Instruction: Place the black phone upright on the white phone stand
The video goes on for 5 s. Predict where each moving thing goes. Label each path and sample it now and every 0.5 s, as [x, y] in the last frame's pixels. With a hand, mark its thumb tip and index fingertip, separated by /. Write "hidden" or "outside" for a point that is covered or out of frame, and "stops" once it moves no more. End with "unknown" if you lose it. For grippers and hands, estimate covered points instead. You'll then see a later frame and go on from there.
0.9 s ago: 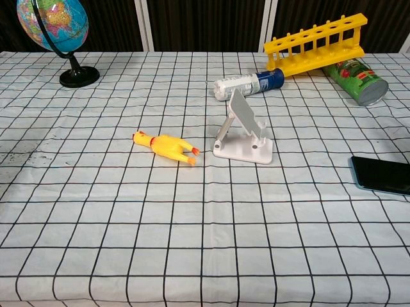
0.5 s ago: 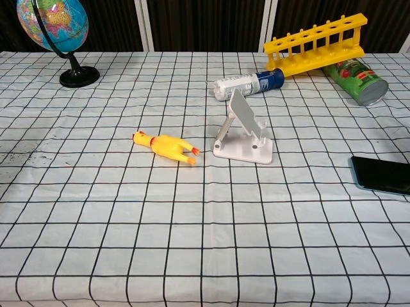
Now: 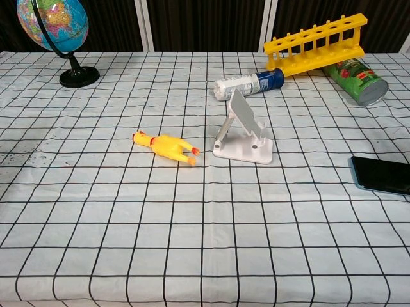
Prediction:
black phone with blue edges: [400, 177] [400, 177] [400, 177] [400, 177] [400, 177] [400, 177] [401, 178] [402, 178] [396, 157] [379, 107] [316, 87]
right robot hand: outside outside [407, 184]/[373, 136] [395, 193]/[376, 147] [400, 196]/[382, 153] [399, 200]/[382, 157] [397, 201]/[382, 160] [397, 199]/[383, 160] [389, 175]/[379, 137] [366, 118]/[369, 83] [306, 92]/[310, 63]

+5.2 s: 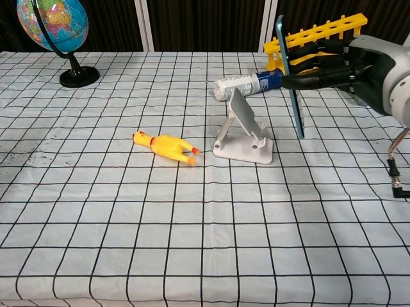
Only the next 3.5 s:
black phone with blue edges: [291, 79] [262, 69] [254, 77] [249, 85] [247, 91] [245, 96] [244, 97] [240, 99]
right robot hand: [282, 82]/[286, 56] [251, 74]/[258, 49] [243, 82]/[250, 55] [238, 91]/[244, 63] [235, 97]/[241, 69] [233, 103]/[239, 74] [233, 106]/[243, 74] [232, 110]/[253, 63]

